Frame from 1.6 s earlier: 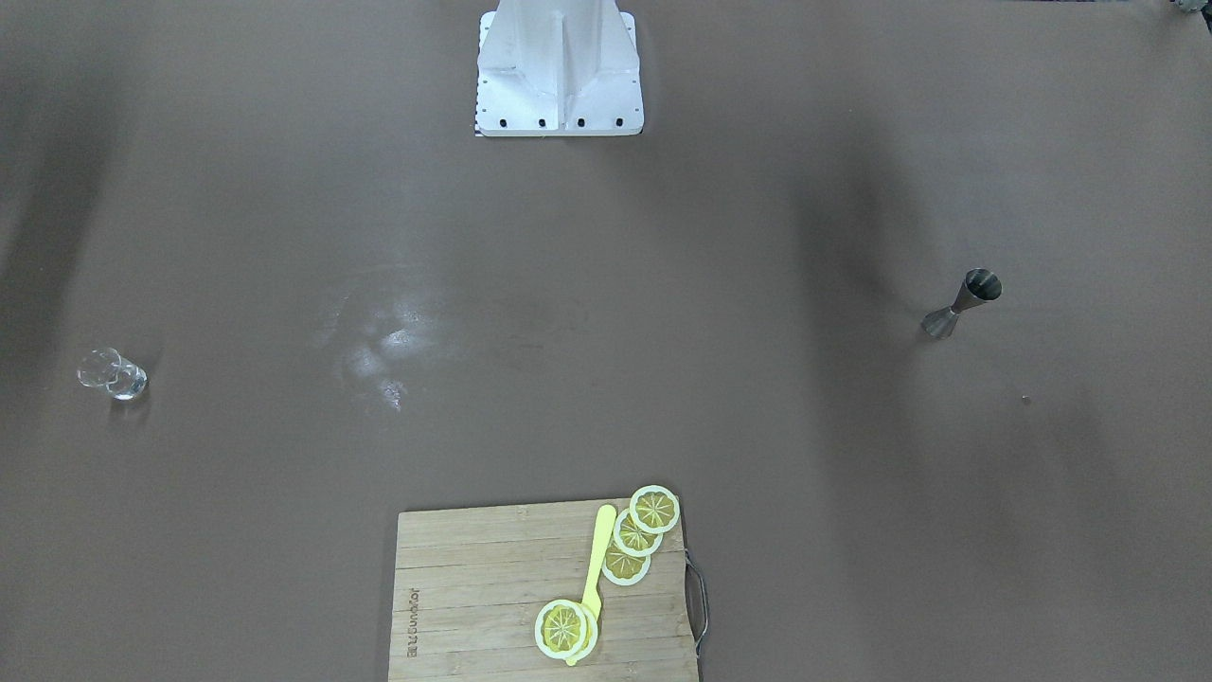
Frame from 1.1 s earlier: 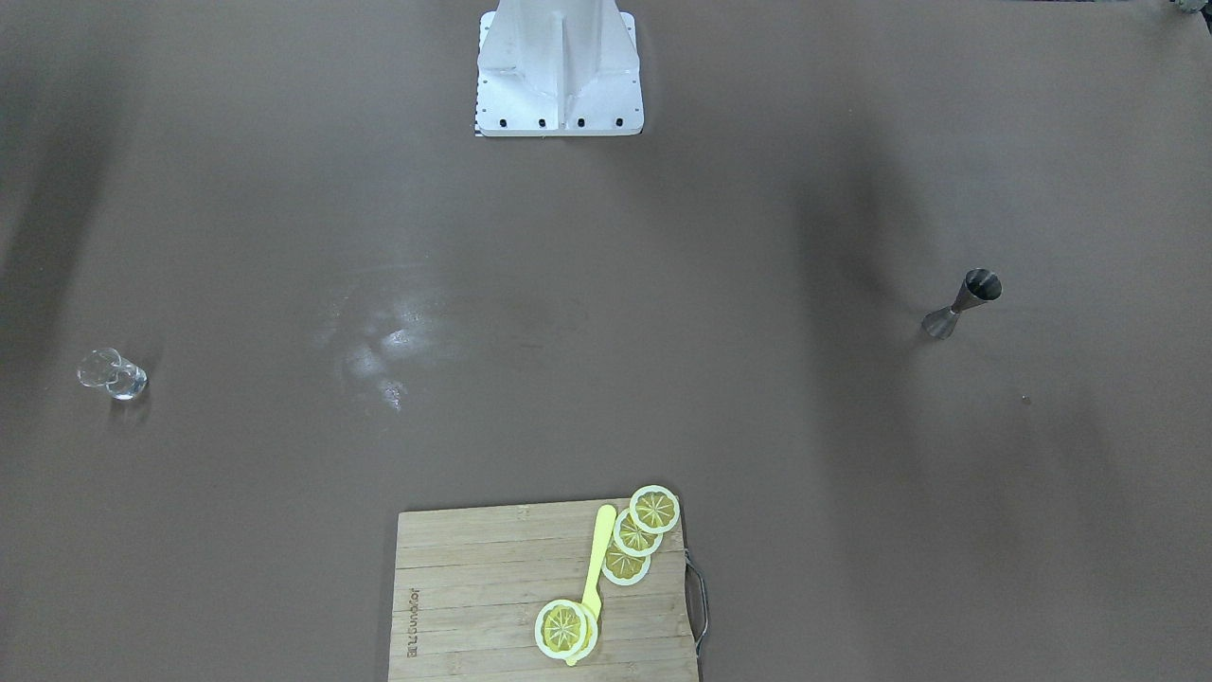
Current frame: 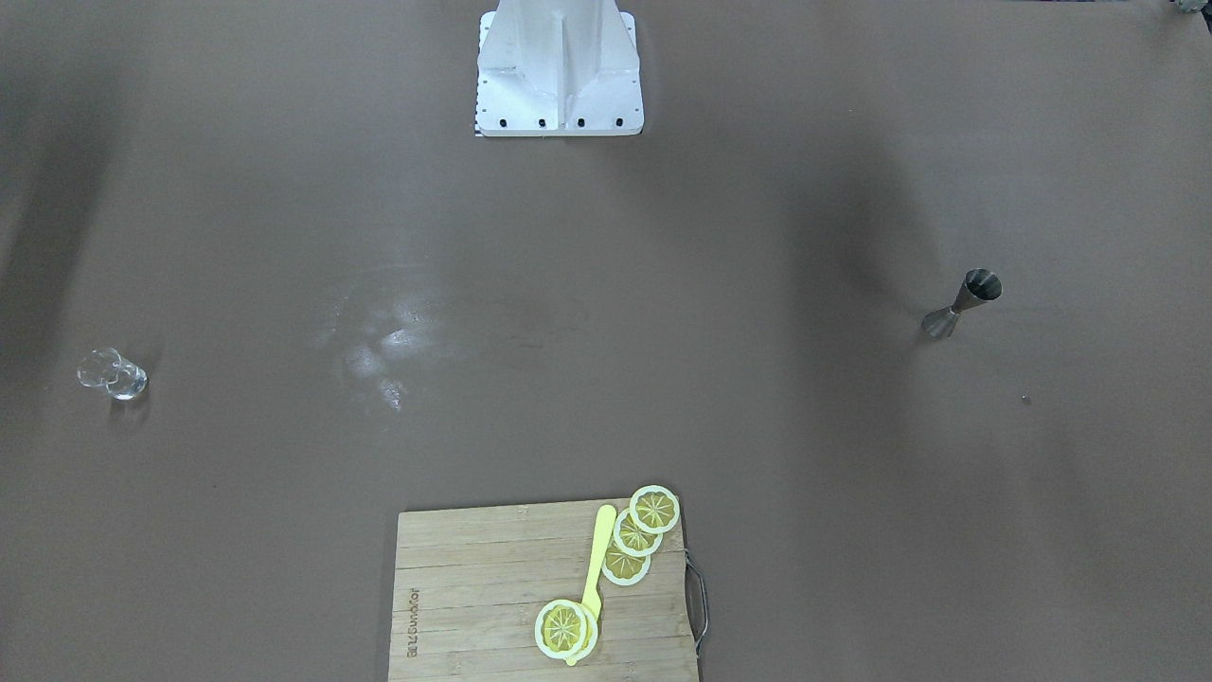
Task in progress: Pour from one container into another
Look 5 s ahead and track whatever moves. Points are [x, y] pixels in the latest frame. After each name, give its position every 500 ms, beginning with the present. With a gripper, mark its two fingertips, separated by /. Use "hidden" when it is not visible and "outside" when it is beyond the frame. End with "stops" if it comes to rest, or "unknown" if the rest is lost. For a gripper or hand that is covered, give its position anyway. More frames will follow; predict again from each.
robot's left gripper: outside outside outside outside outside outside outside/[1142, 325] [1155, 297]/[1075, 301] [1117, 278]/[1041, 284] [1073, 279]/[1001, 283] [1041, 281]/[973, 281]

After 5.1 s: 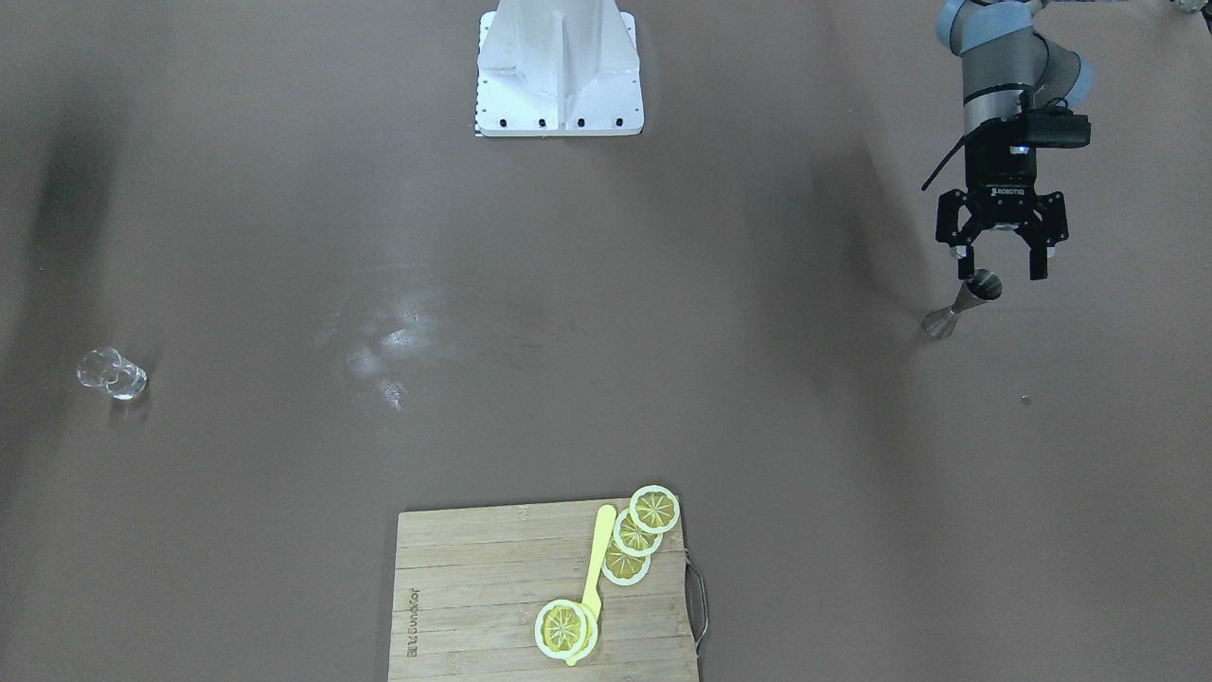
robot's left gripper: [1038, 281]/[970, 281] [1011, 291]/[947, 290] [1003, 305]/[941, 305] [1002, 310]/[942, 311] [997, 312]/[939, 313] [991, 316]/[941, 317] [974, 323]/[946, 323] [969, 324]/[951, 324] stops
robot's right gripper: outside outside [11, 291]/outside [53, 307]/outside [94, 326]/[23, 373] [107, 335]/[37, 381] [132, 339]/[65, 384] [137, 347]/[69, 393] [132, 357]/[64, 401] stops

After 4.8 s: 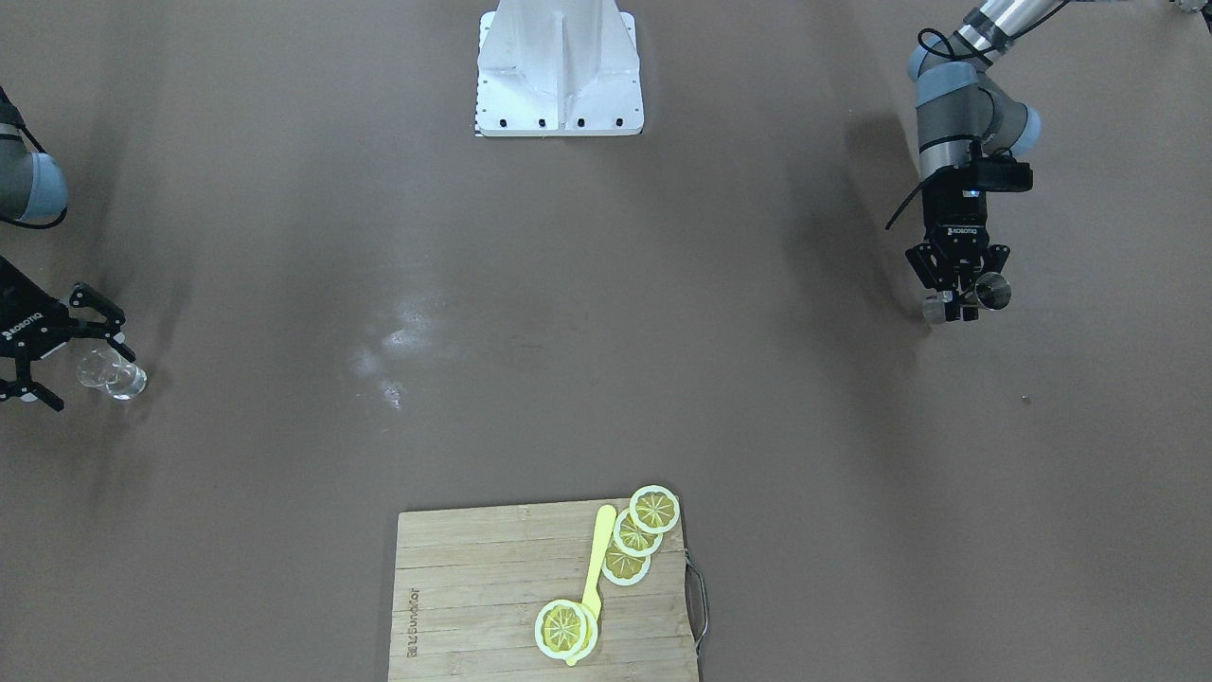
small clear glass measuring cup: [114, 375] [112, 374] [111, 374] [111, 370] [115, 359] [119, 348] [132, 341] [172, 338] [235, 336] [269, 313] [294, 286]
steel double-cone jigger: [966, 299] [940, 295] [915, 291] [883, 291] [835, 302] [787, 313] [729, 329] [662, 341] [595, 341] [554, 339] [520, 337]
robot's left gripper: [969, 322]/[955, 322] [969, 319]/[955, 319] [943, 315]/[929, 314] [882, 312]/[868, 309] [853, 322]/[836, 318] [800, 336]/[783, 330] [719, 363]/[704, 355] [641, 373]/[629, 362] [575, 363]/[567, 350] [529, 347]/[524, 333] [501, 356]/[497, 342]
robot's right gripper: [130, 361]/[63, 405] [146, 359]/[82, 403] [155, 360]/[95, 403] [150, 372]/[110, 402] [141, 376]/[108, 401] [150, 354]/[119, 382] [164, 342]/[135, 375] [214, 337]/[188, 372] [283, 332]/[260, 368] [305, 329]/[282, 366] [313, 297]/[291, 335]

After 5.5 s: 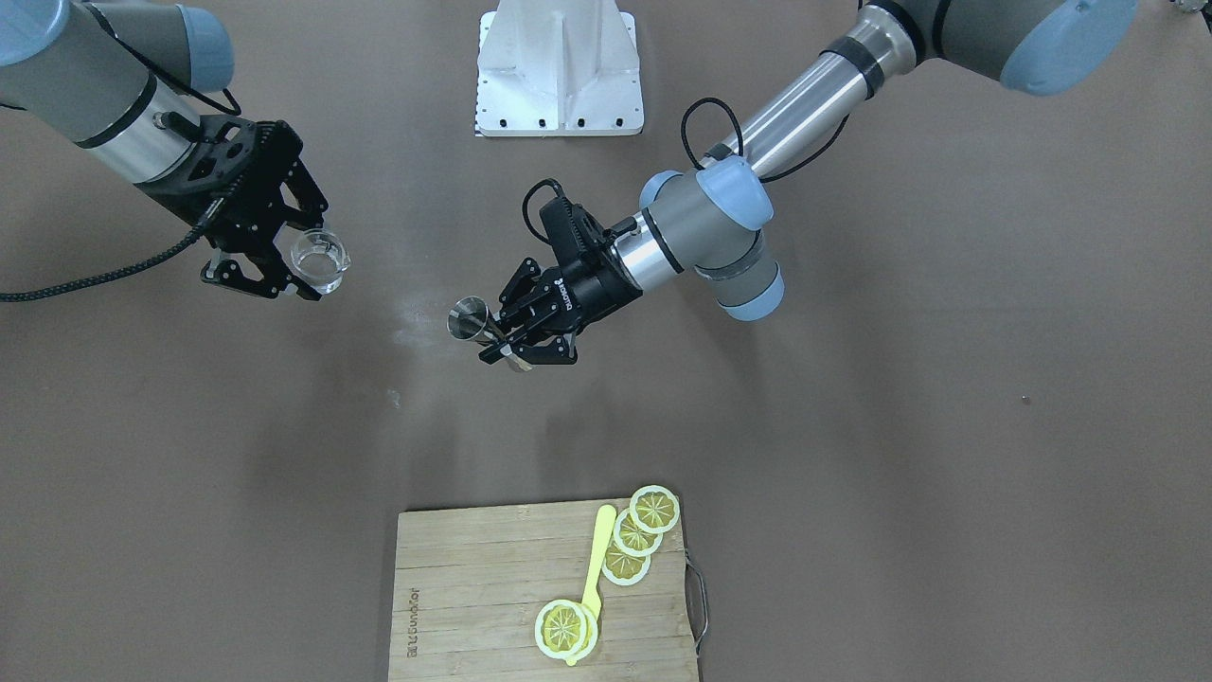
small clear glass measuring cup: [318, 260] [338, 264] [348, 277] [358, 290] [375, 286] [386, 285] [392, 282] stops
steel double-cone jigger: [489, 335] [473, 334] [464, 328] [455, 322] [451, 320] stops
robot's left gripper: [482, 360]/[478, 346] [464, 359]/[460, 345] [450, 352]/[446, 337] [447, 346]/[443, 332] [445, 344]/[441, 330] stops
robot's right gripper: [339, 259]/[318, 297] [353, 260]/[331, 297] [364, 276]/[343, 313] [371, 284]/[349, 321] [383, 280]/[361, 317] [390, 274]/[369, 311] [395, 265]/[374, 302] [389, 262]/[370, 298] stops

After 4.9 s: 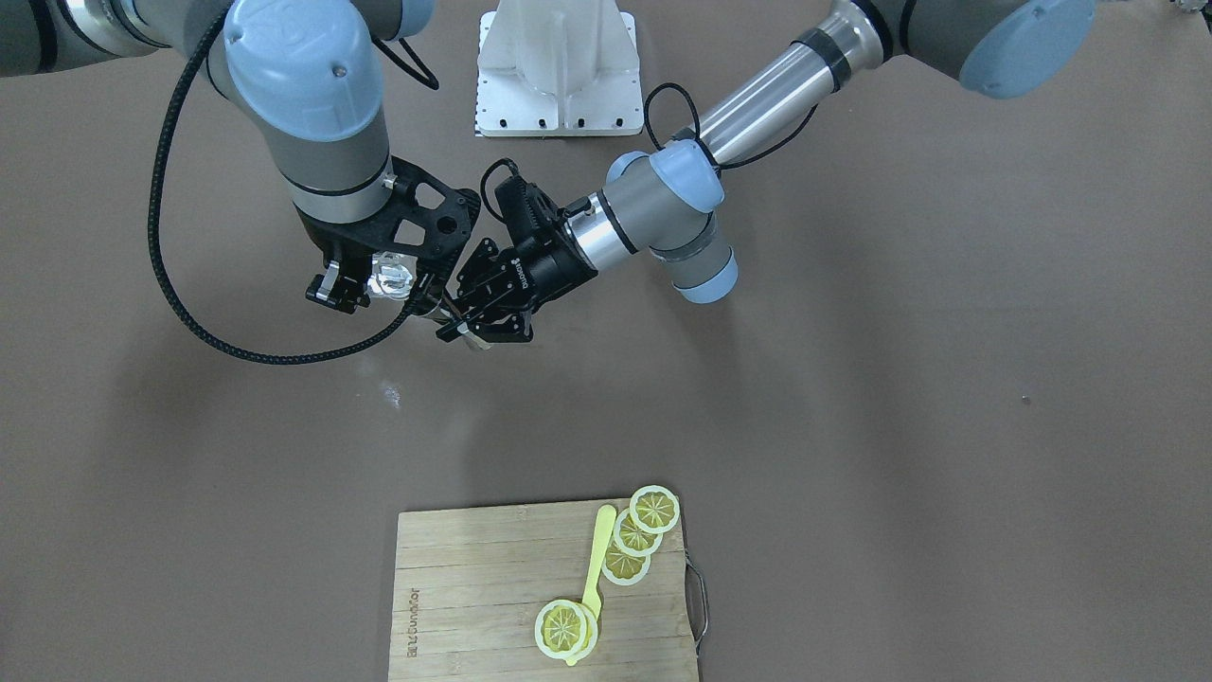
small clear glass measuring cup: [398, 278] [400, 276] [402, 274] [401, 270] [395, 262] [386, 255] [364, 265] [341, 276] [275, 283] [203, 291] [131, 298]
steel double-cone jigger: [445, 314] [444, 313] [444, 312] [443, 310] [443, 309] [443, 307] [445, 304] [447, 302] [512, 296] [584, 289] [656, 283]
robot's left gripper: [439, 337]/[435, 323] [438, 336]/[435, 322] [438, 335]/[434, 321] [436, 333]/[433, 319] [435, 331]/[431, 317] [435, 331]/[431, 317] [432, 329]/[429, 315] [437, 327]/[433, 313] [483, 320]/[479, 306] [558, 315]/[552, 302] [643, 310]/[635, 299]
robot's right gripper: [382, 261]/[363, 298] [384, 256]/[365, 293] [383, 251]/[365, 289] [383, 250]/[364, 288] [382, 247]/[364, 285] [369, 237]/[350, 275] [366, 248]/[348, 285] [337, 267]/[318, 304] [291, 267]/[269, 305] [216, 284]/[190, 320] [157, 293]/[127, 326]

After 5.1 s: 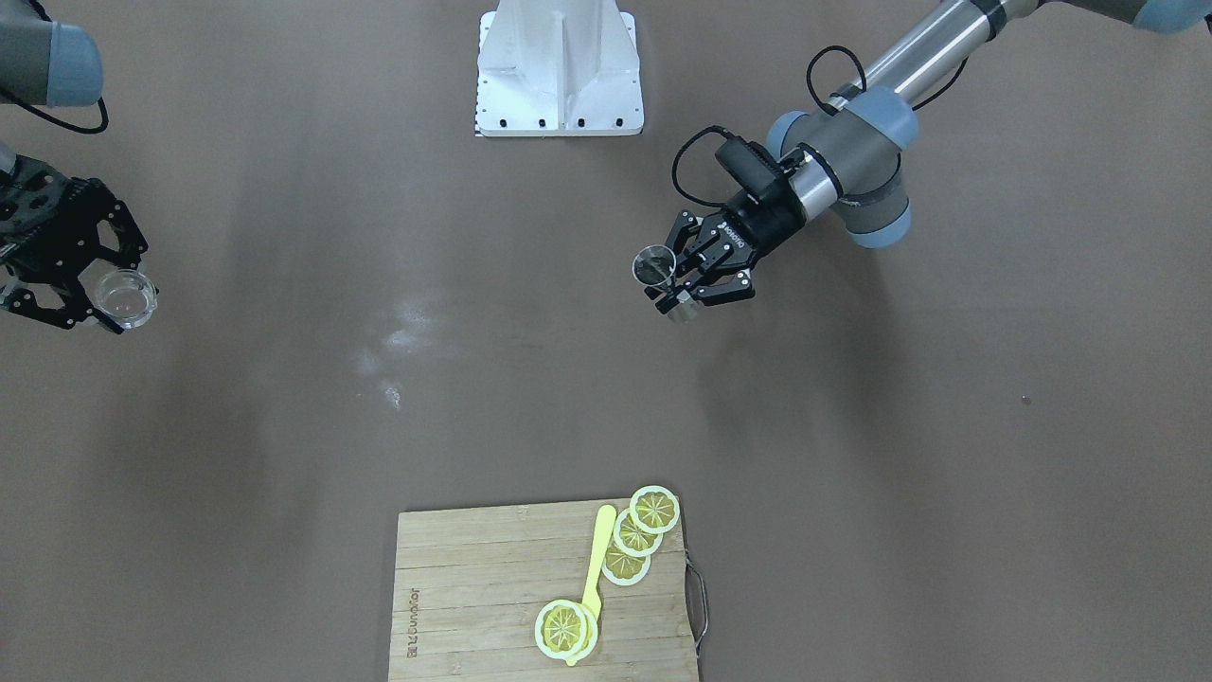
small clear glass measuring cup: [123, 299] [71, 320] [45, 319] [22, 316] [9, 323] [14, 342] [38, 358] [74, 366] [110, 374] [145, 375] [159, 375]
steel double-cone jigger: [665, 282] [767, 268] [845, 283] [920, 301] [980, 318] [1009, 333] [1018, 338] stops
robot's left gripper: [655, 310]/[646, 299] [755, 308]/[741, 297] [859, 329]/[842, 322] [939, 343]/[920, 340] [993, 347]/[975, 346] [1013, 360]/[997, 359] [1031, 364]/[1014, 365] stops
robot's right gripper: [151, 295]/[121, 328] [101, 318]/[67, 348] [75, 322]/[41, 349] [46, 312]/[11, 336] [31, 323]/outside [42, 345]/[4, 368] [82, 364]/[45, 388] [116, 373]/[81, 397] [147, 380]/[114, 406] [184, 381]/[153, 407] [193, 379]/[162, 405]

